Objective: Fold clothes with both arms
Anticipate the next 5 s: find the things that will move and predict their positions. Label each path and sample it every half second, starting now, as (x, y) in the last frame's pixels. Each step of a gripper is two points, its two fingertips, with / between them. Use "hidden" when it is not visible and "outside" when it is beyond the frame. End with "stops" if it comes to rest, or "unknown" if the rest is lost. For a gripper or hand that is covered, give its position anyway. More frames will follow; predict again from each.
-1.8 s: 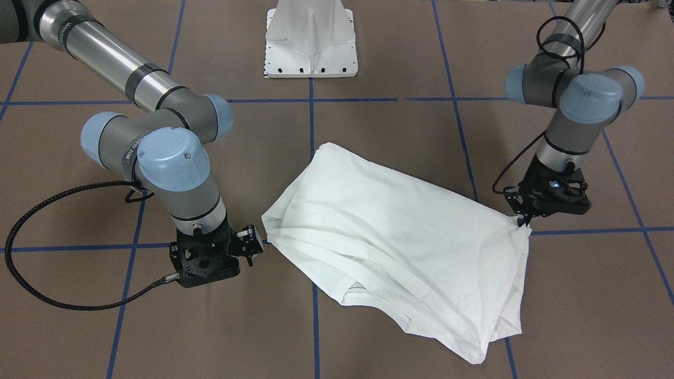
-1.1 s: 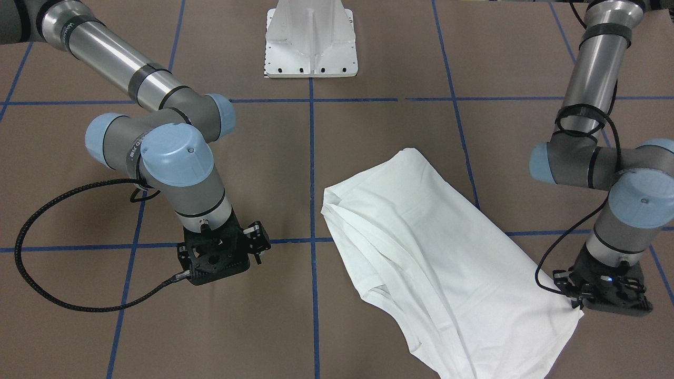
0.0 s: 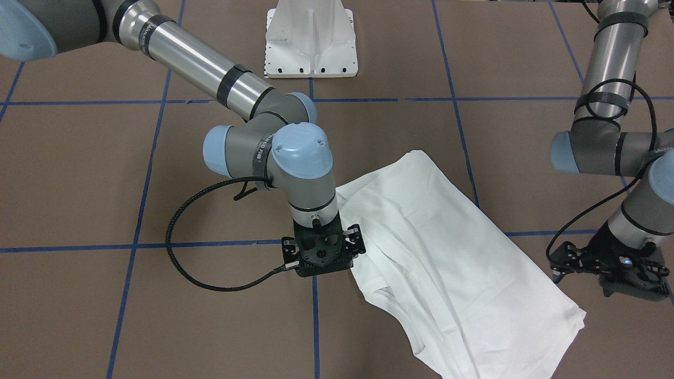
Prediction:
white T-shirt: (453, 274) (453, 274) (453, 274) (453, 274) (453, 274) (453, 274) (445, 272) (429, 268) (403, 261) (358, 248) (352, 241)
robot's right gripper: (358, 265)/(317, 273) (378, 261)/(341, 269) (371, 263)/(342, 269) (369, 262)/(343, 267) (365, 263)/(349, 267) (361, 264)/(352, 266) (360, 263)/(359, 264) (354, 255)/(353, 255) (307, 236)/(305, 236) (287, 180)/(286, 180) (287, 155)/(286, 156)

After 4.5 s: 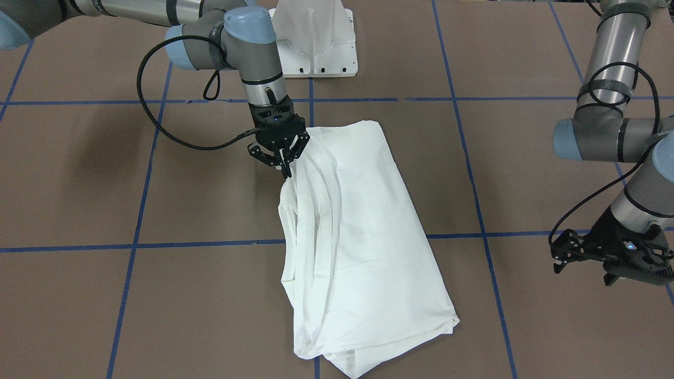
white T-shirt: (357, 247) (352, 241) (347, 235) (342, 228) (342, 228) (342, 228) (342, 228) (342, 228) (341, 228) (338, 226) (334, 225)
robot's right gripper: (287, 179)/(286, 180) (287, 155)/(286, 156) (280, 154)/(263, 158) (320, 167)/(282, 176) (320, 167)/(289, 176) (317, 162)/(291, 169) (316, 161)/(295, 167) (312, 162)/(301, 165) (298, 162)/(298, 162) (260, 159)/(259, 159) (264, 158)/(249, 161)

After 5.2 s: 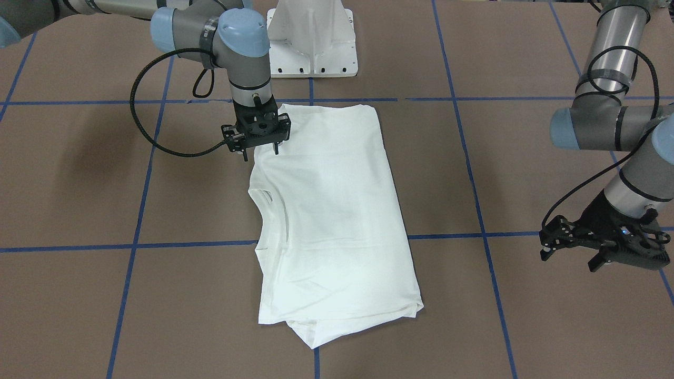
robot's left gripper: (588, 268)/(543, 257) (514, 197)/(478, 188) (426, 138)/(396, 133) (390, 121)/(361, 118) (383, 121)/(356, 118) (374, 121)/(359, 119) (366, 119)/(365, 119) stops
robot's right gripper: (271, 155)/(249, 160) (278, 143)/(243, 153) (271, 138)/(237, 147) (271, 138)/(238, 146) (271, 138)/(237, 146) (271, 138)/(237, 147) (271, 138)/(238, 141) (283, 127)/(254, 116) (287, 121)/(263, 107) (296, 126)/(272, 111) (296, 126)/(276, 114)

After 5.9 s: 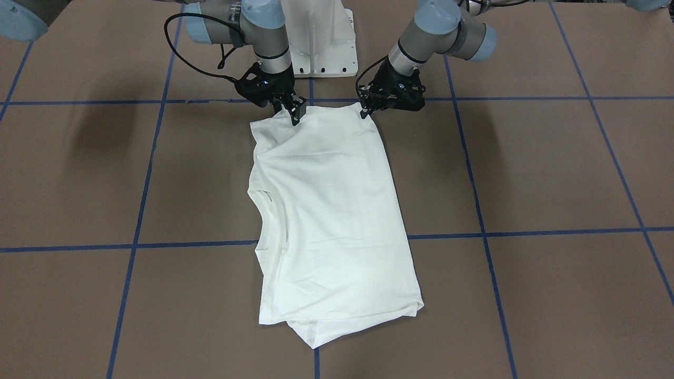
white T-shirt: (333, 224) (333, 223) (333, 222) (331, 197) (328, 166) (328, 155) (332, 178) (335, 193) (337, 198) (339, 203) (340, 207)
robot's left gripper: (363, 117)/(362, 117) (363, 117)/(362, 117) (362, 116)/(361, 116) (356, 90)/(356, 90) (358, 45)/(357, 45) (365, 67)/(364, 67) (386, 134)/(385, 134) (396, 185)/(395, 185) (400, 213)/(399, 213) (423, 219)/(399, 217) (437, 216)/(399, 212)
robot's right gripper: (295, 123)/(281, 114) (294, 121)/(283, 115) (289, 117)/(288, 116) (282, 95)/(282, 95) (272, 50)/(271, 50) (275, 69)/(274, 69) (289, 116)/(288, 116) (310, 178)/(309, 178) (308, 209)/(307, 209) (316, 218)/(295, 212) (327, 220)/(290, 208)

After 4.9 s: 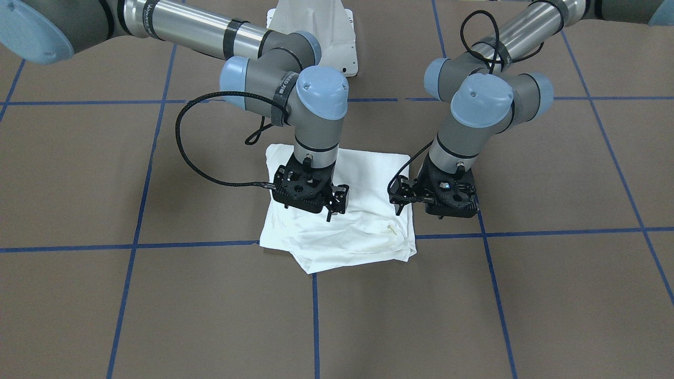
robot's left gripper: (437, 216)/(398, 213) (435, 216)/(397, 212) (430, 214)/(392, 210) (421, 212)/(385, 209) (421, 234)/(385, 234) (442, 268)/(403, 271) (460, 269)/(419, 269) (534, 239)/(486, 231) (643, 202)/(588, 189) outside outside
robot's right gripper: (327, 218)/(289, 206) (327, 227)/(289, 217) (317, 231)/(280, 224) (309, 246)/(268, 239) (303, 245)/(260, 238) (301, 244)/(257, 237) (284, 241)/(239, 238) (194, 232)/(143, 237) (58, 214)/outside outside outside

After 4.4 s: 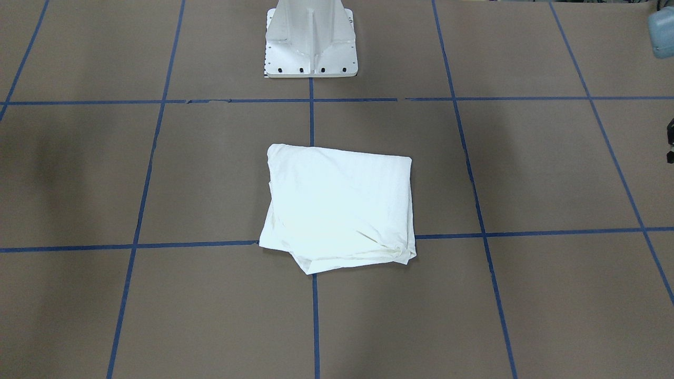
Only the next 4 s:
robot's left gripper: outside/(671, 160) outside outside outside stops

